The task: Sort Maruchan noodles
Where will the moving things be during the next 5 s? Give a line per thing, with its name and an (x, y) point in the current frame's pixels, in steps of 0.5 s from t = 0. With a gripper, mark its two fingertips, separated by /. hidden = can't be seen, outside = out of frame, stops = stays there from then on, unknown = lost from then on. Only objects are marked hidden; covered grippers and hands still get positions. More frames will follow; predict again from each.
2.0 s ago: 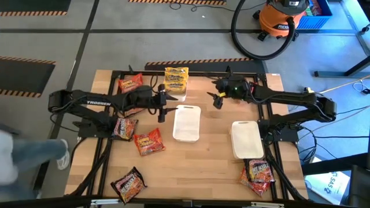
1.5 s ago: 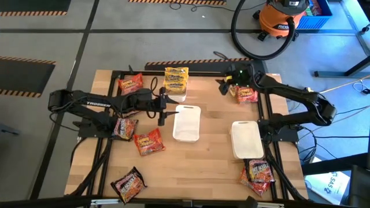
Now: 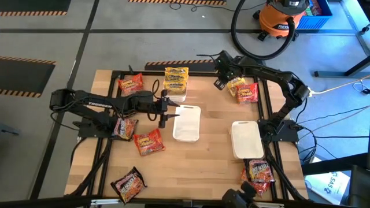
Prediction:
yellow noodle packet: (236, 87) (235, 87) (234, 88) (227, 89) (218, 91) (217, 91) (217, 91) (216, 92) (214, 93) (213, 93) (210, 96)
robot's right gripper: (222, 80)/(224, 77) (228, 83)/(234, 77) (226, 87)/(232, 83) (213, 92)/(218, 87) (210, 95)/(214, 89) (216, 87)/(221, 82) (217, 88)/(223, 85) (215, 92)/(219, 89) (215, 90)/(215, 89) (215, 89)/(215, 89) (213, 93)/(213, 93)

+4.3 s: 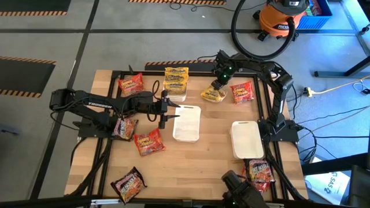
yellow noodle packet: (213, 94) (213, 93) (206, 101) (201, 96) (196, 90) (191, 83) (186, 84) (184, 85) (182, 87) (177, 87) (175, 83)
robot's left gripper: (180, 108)/(180, 116) (180, 108)/(180, 116) (181, 107)/(180, 115) (181, 106)/(180, 114) (180, 92)/(182, 103) (181, 85)/(185, 95) (181, 81)/(187, 90) (186, 83)/(190, 90) (185, 85)/(187, 90) (175, 84)/(176, 89) (172, 82)/(172, 87)
robot's right gripper: (215, 90)/(215, 90) (214, 89)/(214, 89) (208, 96)/(208, 96) (202, 94)/(202, 94) (201, 82)/(201, 82) (196, 76)/(196, 76) (193, 79)/(193, 79) (191, 80)/(191, 80) (193, 84)/(194, 81) (201, 93)/(203, 87) (203, 95)/(205, 89)

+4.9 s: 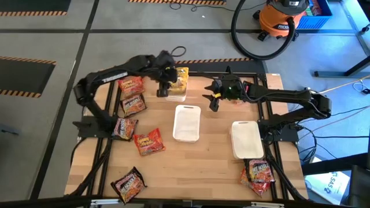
yellow noodle packet: (175, 83) (177, 84) (177, 85) (176, 88) stops
robot's left gripper: (172, 81)/(171, 86) (175, 84)/(174, 89) (173, 87)/(172, 92) (172, 90)/(171, 94) (176, 90)/(175, 95) (178, 88)/(177, 93) (175, 86)/(174, 91) (176, 85)/(175, 90) (177, 85)/(176, 93) (172, 86)/(172, 94) (161, 91)/(163, 99)

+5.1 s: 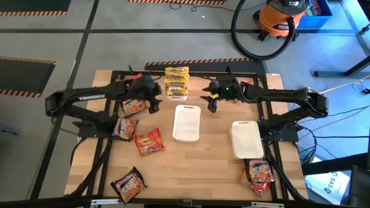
red noodle packet: (242, 92) (242, 92) (242, 92) (242, 92) (242, 92) (232, 92) (225, 93) (225, 99) (224, 104) (223, 108) (221, 113)
robot's left gripper: (161, 92)/(163, 101) (165, 110)/(166, 118) (166, 117)/(167, 126) (168, 120)/(169, 128) stops
robot's right gripper: (200, 97)/(202, 91) (196, 107)/(197, 101) (209, 106)/(212, 101) (227, 90)/(232, 86) (241, 94)/(246, 90) (225, 94)/(229, 92) (225, 84)/(229, 81) (234, 89)/(238, 86) (230, 109)/(234, 106) (226, 111)/(228, 108) (215, 100)/(217, 95)

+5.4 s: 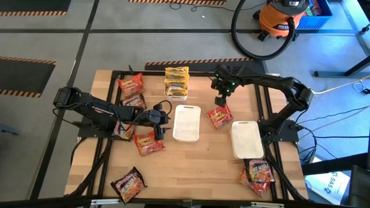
robot's right gripper: (215, 105)/(218, 96) (214, 114)/(215, 105) (219, 121)/(219, 115) (219, 120)/(219, 117) (216, 113)/(216, 113) (218, 111)/(218, 111) (219, 106)/(219, 105) (217, 102)/(222, 91) (213, 106)/(216, 97) (213, 114)/(214, 107) (217, 123)/(218, 117)

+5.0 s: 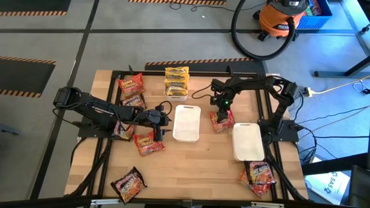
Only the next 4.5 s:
red noodle packet: (222, 120) (222, 117) (222, 114) (230, 117) (239, 122) (244, 127) (245, 128) (246, 127) hidden hidden
white plastic tray: (248, 142) (247, 143) (247, 143) (247, 143) (247, 143) (247, 143) (247, 140) (248, 134) (247, 129) (247, 129)
robot's right gripper: (217, 123)/(218, 117) (216, 122)/(216, 121) (217, 114)/(217, 113) (226, 112)/(226, 111) (235, 120)/(236, 119) (240, 128)/(241, 127) (240, 126)/(241, 125) (240, 122)/(241, 121) (240, 119)/(240, 118) (239, 120)/(241, 116)

